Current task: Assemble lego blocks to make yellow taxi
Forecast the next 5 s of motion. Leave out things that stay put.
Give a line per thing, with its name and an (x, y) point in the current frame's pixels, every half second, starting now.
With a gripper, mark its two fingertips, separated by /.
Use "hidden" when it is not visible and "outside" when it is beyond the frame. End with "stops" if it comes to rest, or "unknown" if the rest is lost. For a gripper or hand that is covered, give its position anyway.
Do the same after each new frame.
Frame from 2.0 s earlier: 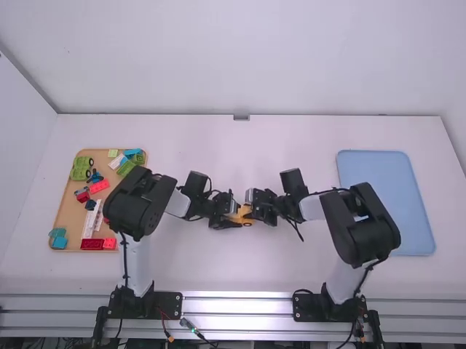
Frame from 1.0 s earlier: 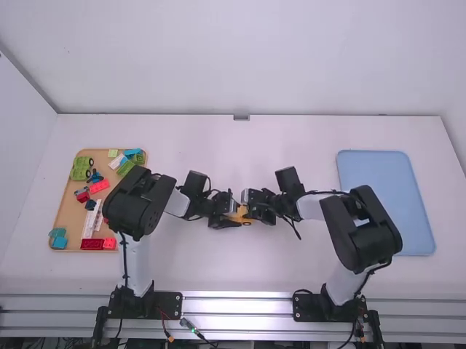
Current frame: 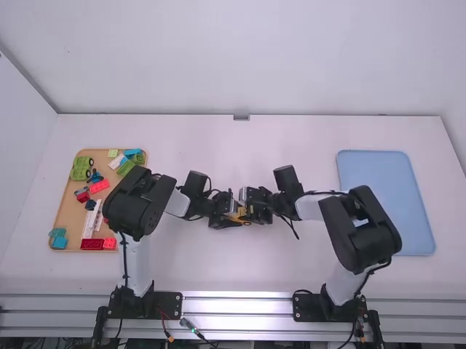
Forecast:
robot's left gripper: (243, 208)/(241, 224) (243, 208)/(241, 224) (243, 208)/(241, 224) (243, 208)/(241, 224) (243, 207)/(242, 223) (243, 206)/(242, 222) (243, 204)/(242, 220) (243, 197)/(243, 224) (229, 193)/(232, 219) (169, 180)/(184, 202) (106, 185)/(136, 190)
robot's right gripper: (239, 217)/(240, 201) (248, 205)/(248, 205) (247, 211)/(247, 211) (241, 214)/(241, 214) (243, 213)/(243, 213) (247, 207)/(247, 207) (255, 200)/(265, 175) (258, 204)/(270, 181) (258, 204)/(270, 181) (258, 198)/(269, 174) (255, 184)/(269, 159)

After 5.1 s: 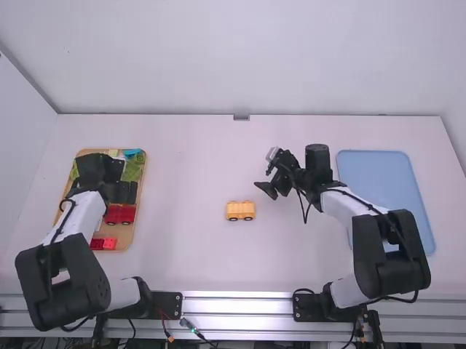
yellow lego roof block: hidden hidden (122, 196) (122, 196) (122, 196) (123, 194) (122, 191) (121, 179) (148, 164) (214, 169) (228, 172)
robot's left gripper: (102, 187)/(133, 191) (103, 182)/(129, 187) (109, 185)/(128, 190) (112, 194)/(127, 199) (113, 195)/(127, 200) (115, 198)/(127, 204) (119, 198)/(126, 201) (118, 191)/(126, 194) (144, 167)/(152, 171) (218, 170)/(221, 178) (229, 172)/(230, 181)
robot's right gripper: (255, 182)/(269, 158) (255, 182)/(269, 158) (255, 180)/(270, 156) (256, 177)/(272, 154) (258, 176)/(274, 153) (258, 176)/(274, 153) (258, 176)/(274, 153) (256, 176)/(272, 153) (245, 173)/(256, 146) (232, 176)/(233, 154) (232, 177)/(231, 162)

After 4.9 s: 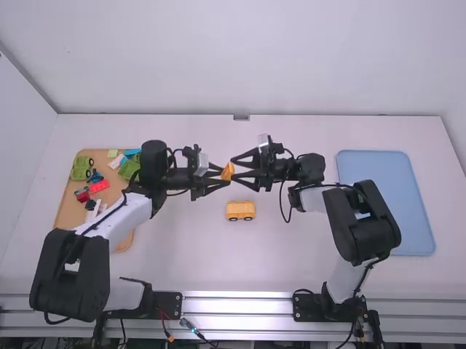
yellow lego roof block: (227, 172) (229, 171) (234, 167) (262, 172) hidden (280, 209) stops
robot's left gripper: (228, 173)/(230, 181) (231, 173)/(231, 181) (229, 165)/(232, 191) (214, 162)/(229, 182) (199, 155)/(218, 172) (198, 157)/(216, 174) (198, 158)/(216, 176) (214, 175)/(220, 202) (236, 191)/(235, 219) (237, 195)/(237, 222) (240, 194)/(241, 221)
robot's right gripper: (233, 176)/(232, 161) (230, 174)/(230, 168) (236, 166)/(236, 161) (261, 169)/(266, 167) (274, 198)/(276, 192) (278, 212)/(279, 205) (271, 213)/(276, 187) (276, 184)/(288, 155) (277, 212)/(288, 188) (277, 217)/(286, 195) (277, 215)/(282, 202)

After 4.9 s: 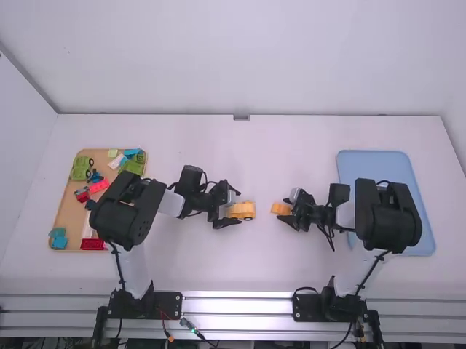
yellow lego roof block: (281, 209) (280, 209) (279, 209) (268, 206) (254, 205) (245, 205) stops
robot's right gripper: (277, 216)/(283, 201) (278, 212)/(280, 205) (277, 212)/(279, 206) (269, 212)/(270, 205) (250, 209)/(250, 202) (240, 205)/(240, 197) (241, 210)/(240, 203) (237, 208)/(236, 201) stops

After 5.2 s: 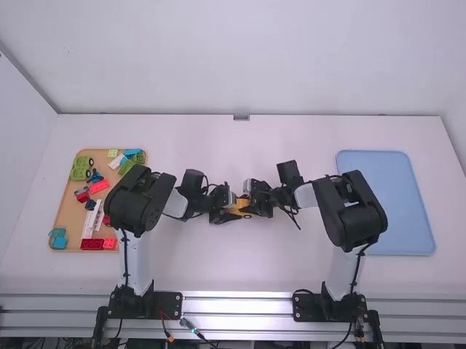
yellow lego car base: (240, 209) (240, 209) (240, 209) (240, 209) (240, 208) (253, 198) (319, 172) (366, 177) (373, 190) stops
yellow lego roof block: (245, 204) (245, 204) (245, 204) (243, 204) (239, 203) (251, 193) (318, 168) (367, 173) (377, 187) stops
robot's left gripper: (240, 201)/(241, 217) (240, 201)/(241, 216) (240, 196)/(242, 222) (233, 196)/(236, 222) (227, 184)/(232, 213) (211, 173)/(221, 199) (211, 169)/(220, 196) (211, 161)/(222, 189) (209, 159)/(222, 185) (193, 157)/(217, 173) (171, 153)/(199, 164)
robot's right gripper: (240, 209)/(240, 198) (249, 212)/(249, 200) (256, 215)/(258, 188) (244, 217)/(247, 191) (230, 213)/(232, 197) (238, 207)/(241, 194) (306, 174)/(318, 164) (364, 179)/(381, 179) (357, 184)/(385, 188) (335, 163)/(367, 162) (304, 160)/(335, 154)

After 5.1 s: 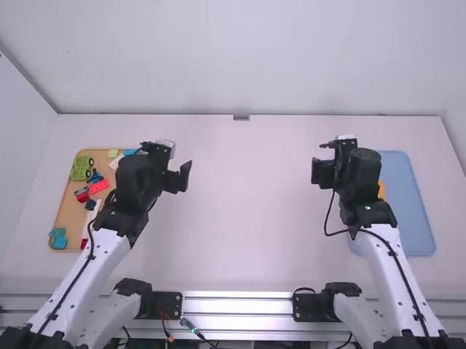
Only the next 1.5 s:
robot's left gripper: (163, 154)/(190, 162) (143, 180)/(162, 182) (152, 207)/(159, 207) (153, 203)/(153, 203)
robot's right gripper: (314, 159)/(344, 156) (327, 170)/(348, 170) (327, 199)/(335, 200) (331, 205)/(331, 205)

